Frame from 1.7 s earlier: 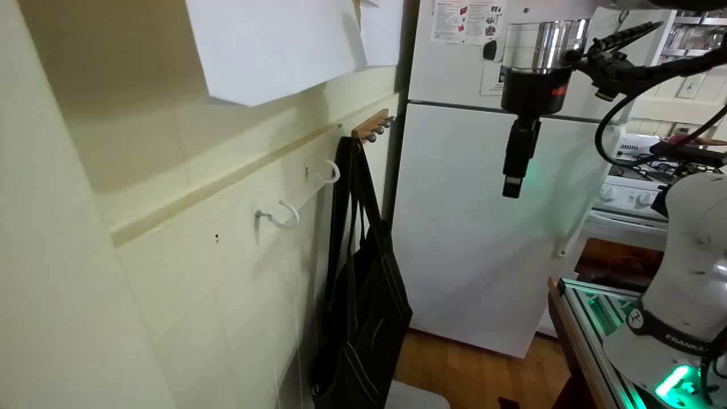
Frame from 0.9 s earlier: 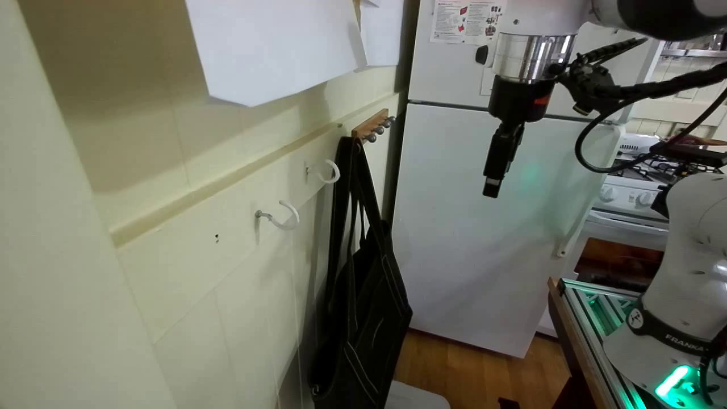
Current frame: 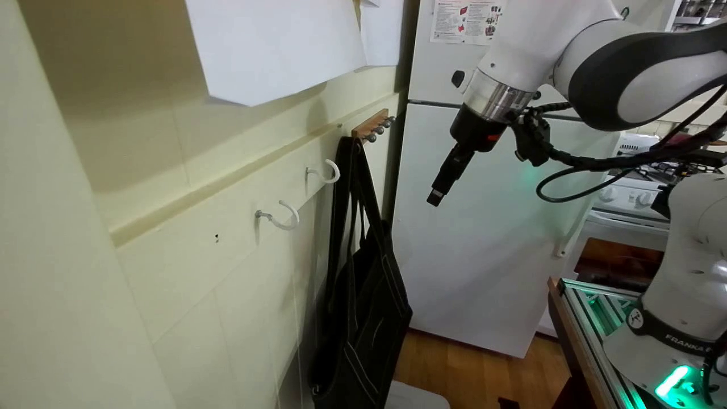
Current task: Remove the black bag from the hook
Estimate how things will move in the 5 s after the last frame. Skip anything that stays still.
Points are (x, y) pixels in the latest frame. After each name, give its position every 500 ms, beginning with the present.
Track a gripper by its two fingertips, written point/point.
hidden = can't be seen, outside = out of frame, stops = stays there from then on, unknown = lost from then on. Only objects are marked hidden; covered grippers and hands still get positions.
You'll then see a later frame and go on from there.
gripper: (446, 181)/(433, 202) (431, 183)/(416, 202) (421, 183)/(404, 200) (421, 183)/(404, 200) (409, 176)/(394, 193) (391, 178)/(377, 194) (381, 182)/(369, 199) (377, 175)/(365, 191) (374, 182)/(363, 198) (367, 190)/(358, 205) (355, 212)/(352, 217)

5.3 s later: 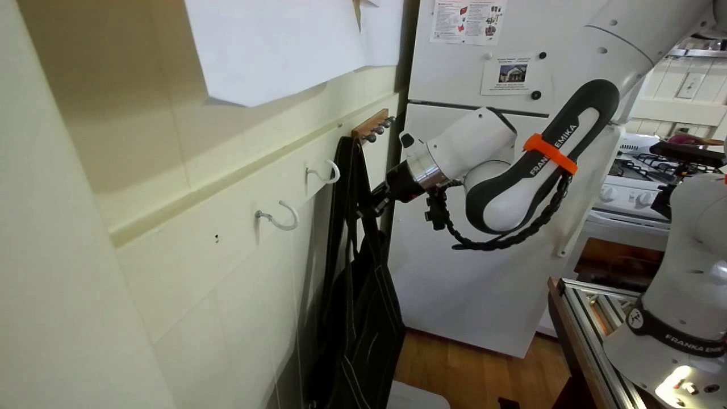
black tote bag: (359, 309) (362, 304) (367, 294) (366, 299) (387, 298) (400, 298) (402, 306) (407, 314) (412, 323) (415, 328) (408, 331)
gripper: (351, 216)/(351, 217) (351, 207)/(351, 208) (361, 192)/(361, 193) (368, 196)/(367, 197) (387, 191)/(387, 192) (399, 186)/(398, 187) (402, 204)/(402, 205) (403, 219)/(403, 220) (406, 236)/(406, 236) (406, 244)/(406, 244) (404, 247)/(404, 248)

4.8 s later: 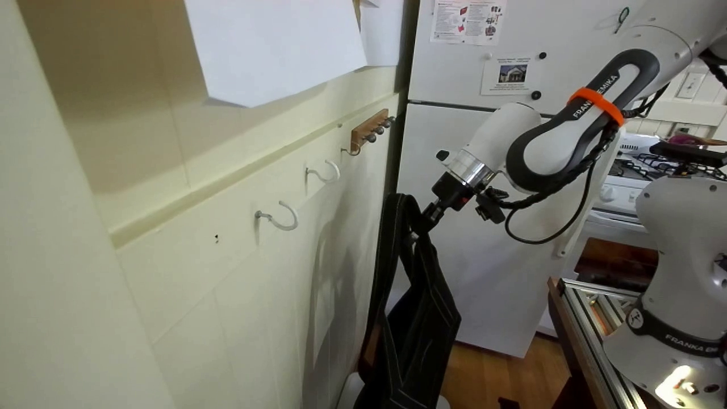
black tote bag: (410, 329) (404, 334) (398, 338) (393, 343) (386, 346) (373, 352) (371, 355) (368, 357) stops
gripper: (406, 245)/(406, 245) (399, 250)/(398, 250) (394, 261)/(394, 261) (392, 276)/(392, 276) (381, 284)/(381, 284) (368, 294)/(368, 294) (364, 306)/(363, 306) (360, 310)/(359, 311) (355, 314)/(355, 314) (352, 316)/(352, 317) (352, 318)/(351, 319)

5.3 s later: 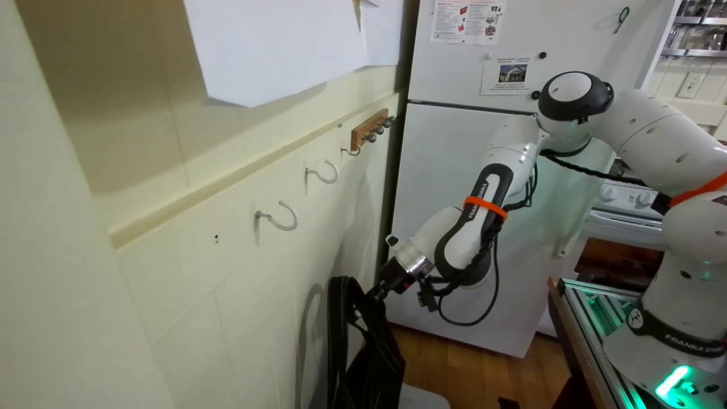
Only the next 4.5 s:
gripper: (352, 320)/(350, 323) (354, 314)/(348, 324) (355, 311)/(349, 322) (353, 304)/(346, 317) (355, 299)/(346, 313) (359, 294)/(348, 308) (376, 282)/(362, 297) (395, 277)/(383, 292) (408, 268)/(399, 284) (420, 259)/(413, 276)

